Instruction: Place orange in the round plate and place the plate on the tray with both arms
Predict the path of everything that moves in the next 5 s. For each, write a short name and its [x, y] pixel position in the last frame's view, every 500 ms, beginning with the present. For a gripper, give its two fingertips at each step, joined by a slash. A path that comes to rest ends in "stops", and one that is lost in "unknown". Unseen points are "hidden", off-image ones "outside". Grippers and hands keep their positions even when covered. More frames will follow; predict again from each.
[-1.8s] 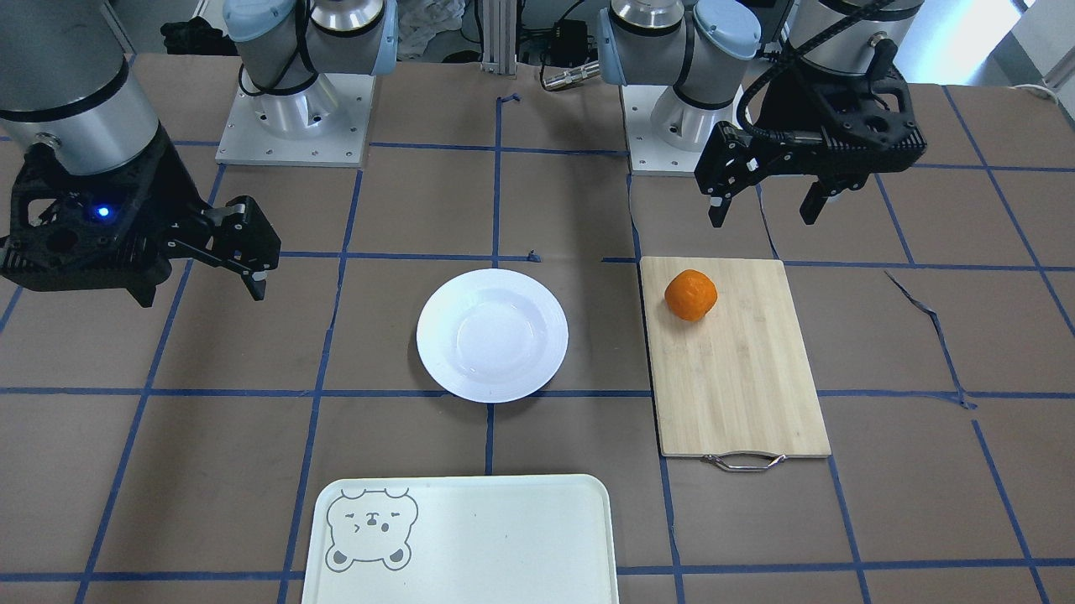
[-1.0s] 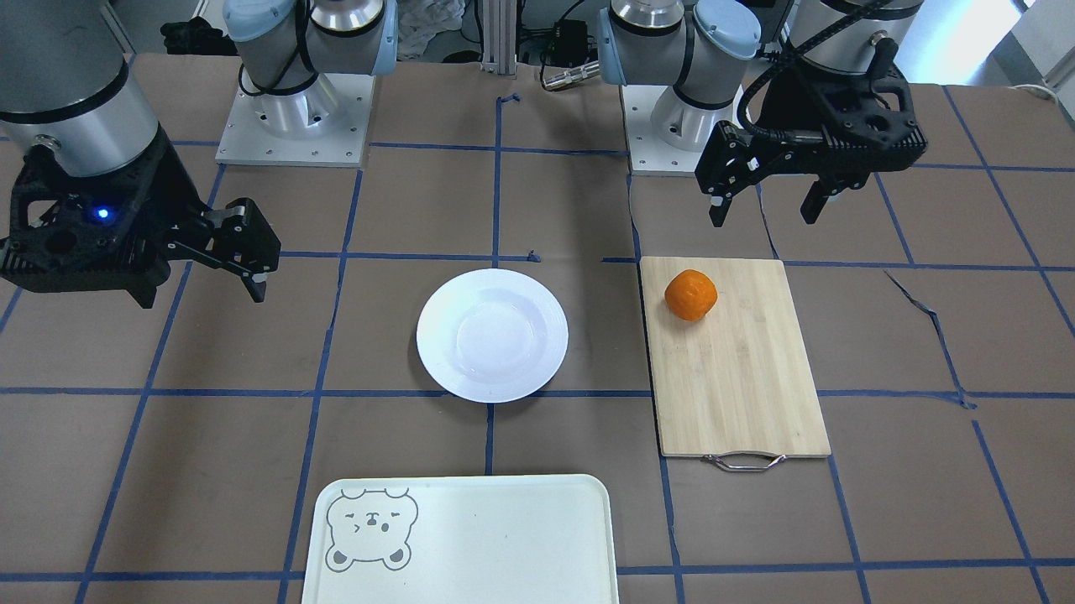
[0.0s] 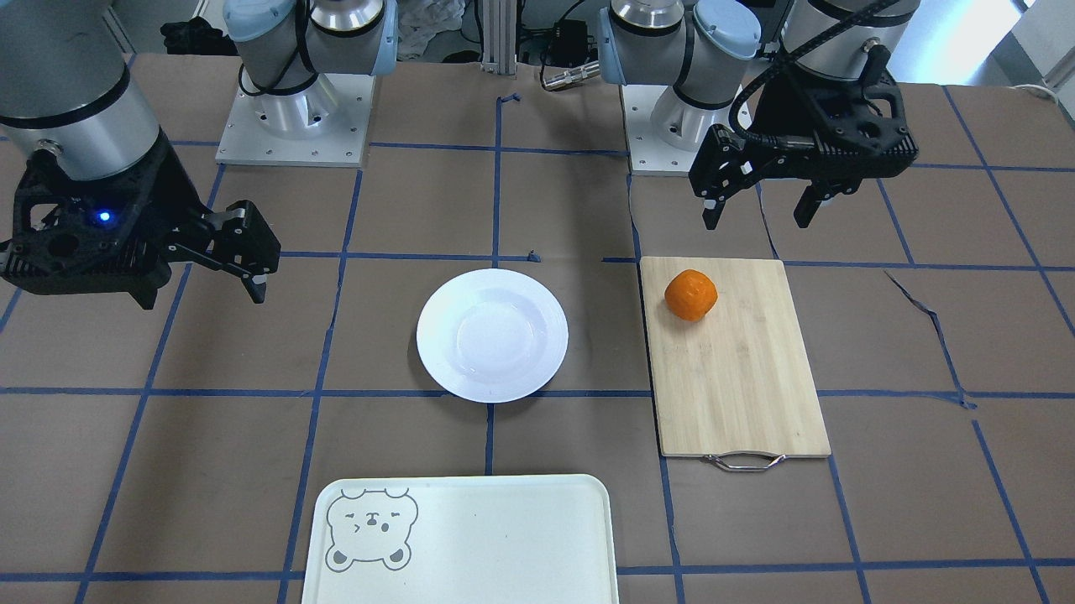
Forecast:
orange: [690, 295] [690, 295] [690, 295] [690, 295] [687, 296] [670, 298] [615, 301] [571, 306] [546, 313] [521, 320] [504, 325]
robot's left gripper: [797, 219]/[713, 222] [785, 234]/[706, 238] [754, 270]/[686, 275] [731, 287]/[671, 291] [720, 277]/[664, 283] [709, 287]/[665, 290] [673, 292]/[628, 297] [562, 282]/[518, 295] [521, 302]/[478, 317] [543, 305]/[485, 319] [646, 242]/[572, 249]
robot's right gripper: [255, 296]/[154, 300] [254, 295]/[153, 299] [254, 295]/[153, 299] [255, 294]/[154, 299] [256, 294]/[155, 299] [257, 294]/[156, 298] [257, 294]/[156, 298] [255, 293]/[154, 298] [240, 297]/[138, 302] [249, 319]/[159, 325] [342, 342]/[275, 349]

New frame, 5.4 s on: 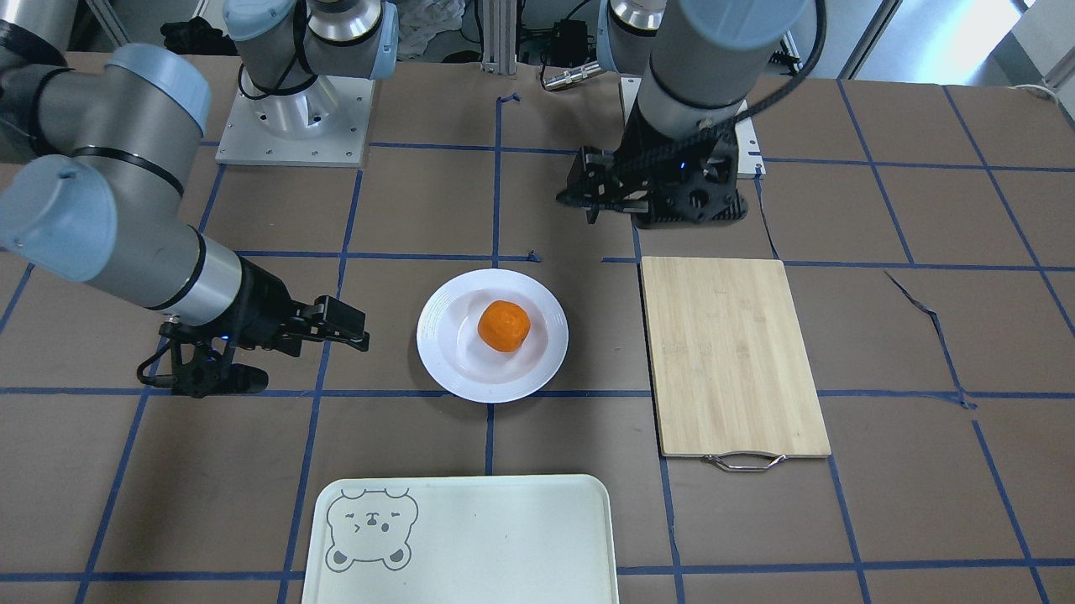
orange: [504, 325] [504, 325] [504, 325] [504, 325] [507, 327] [505, 347] [490, 412] [475, 476] [464, 529] [468, 548] [471, 566]
white round plate: [492, 336] [492, 336] [492, 336] [492, 336] [496, 337] [494, 355] [478, 417] [461, 479] [449, 531] [453, 549] [456, 566]
robot's left gripper: [699, 201]/[615, 204] [740, 228]/[655, 230] [775, 209]/[690, 211] stops
robot's right gripper: [401, 348]/[344, 350] [440, 341]/[390, 341] [454, 327]/[409, 330] [457, 322]/[417, 325] [466, 325]/[431, 326] [465, 331]/[449, 332] [454, 353]/[451, 354] [418, 434]/[415, 434] [394, 547]/[390, 545] [395, 563]/[390, 560] [361, 585]/[311, 564]

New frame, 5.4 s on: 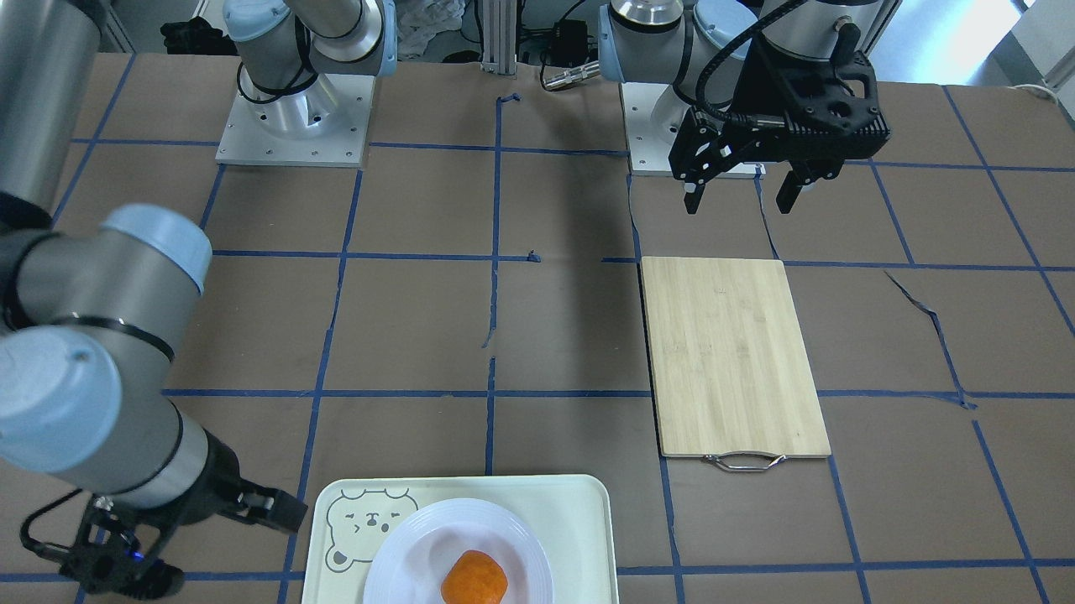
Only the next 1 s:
robot's right gripper: [286, 520]/[211, 499] [257, 334]/[165, 327] [259, 264]/[164, 265]

